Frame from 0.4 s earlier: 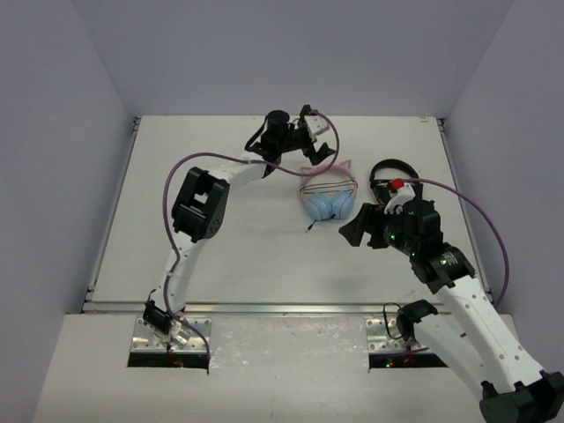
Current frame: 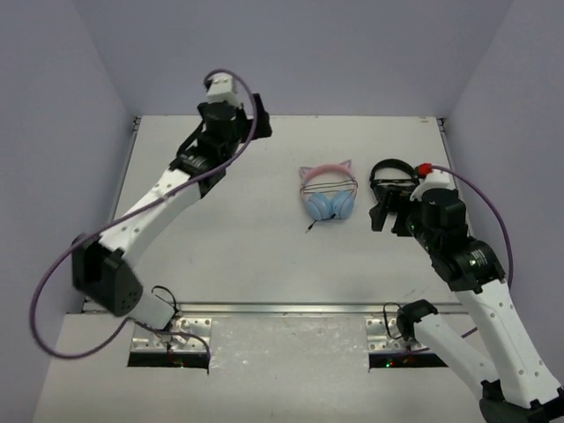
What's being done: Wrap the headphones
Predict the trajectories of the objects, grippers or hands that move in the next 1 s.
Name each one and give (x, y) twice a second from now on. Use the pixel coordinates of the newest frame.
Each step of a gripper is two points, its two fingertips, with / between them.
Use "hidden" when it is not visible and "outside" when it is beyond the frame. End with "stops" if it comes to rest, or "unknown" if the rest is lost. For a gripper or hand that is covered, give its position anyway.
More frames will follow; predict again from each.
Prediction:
robot's left gripper: (235, 121)/(267, 117) (139, 207)/(173, 192) (133, 218)/(167, 205)
robot's right gripper: (373, 211)/(407, 212) (394, 225)/(431, 225) (395, 230)/(432, 230)

